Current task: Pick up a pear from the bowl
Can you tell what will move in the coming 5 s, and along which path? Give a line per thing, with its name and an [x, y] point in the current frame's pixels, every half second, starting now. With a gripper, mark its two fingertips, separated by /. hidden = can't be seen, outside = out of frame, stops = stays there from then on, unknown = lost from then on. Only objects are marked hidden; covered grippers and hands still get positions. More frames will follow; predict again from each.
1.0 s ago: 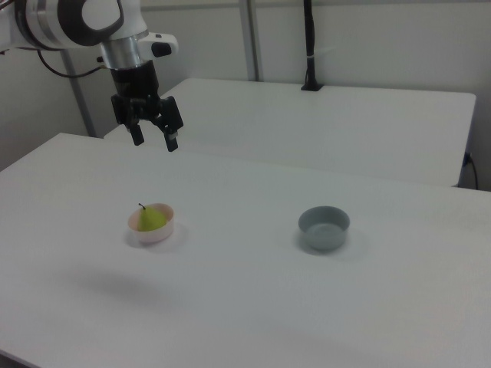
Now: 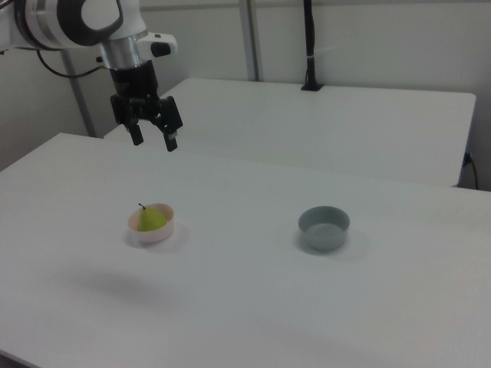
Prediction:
green pear: [152, 221] [152, 221] [152, 221] [152, 221] [152, 221] [152, 221] [152, 221] [152, 221] [152, 221] [150, 221] [148, 212]
gripper: [172, 149]/[142, 144] [168, 148]/[137, 144] [150, 147]/[118, 144] [148, 162]/[116, 160] [154, 191]/[122, 189] [162, 206]/[131, 205] [164, 214]/[133, 214] [166, 219]/[136, 219] [165, 222]/[137, 222] stops

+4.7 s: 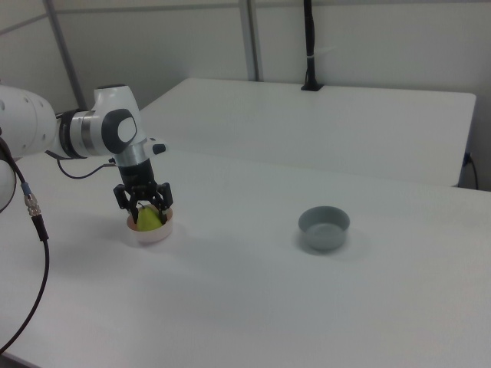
green pear: [150, 221] [147, 203] [144, 186] [162, 187] [189, 196] [217, 206] [229, 222] [234, 241] stops
gripper: [164, 223]/[140, 223] [162, 215]/[138, 216] [158, 189]/[133, 189] [167, 172]/[140, 170] [214, 182]/[186, 179] [239, 200]/[212, 197] [246, 228]/[220, 225] [250, 241]/[224, 238] [253, 238]/[221, 235] [250, 210]/[218, 207] [200, 169]/[168, 168]

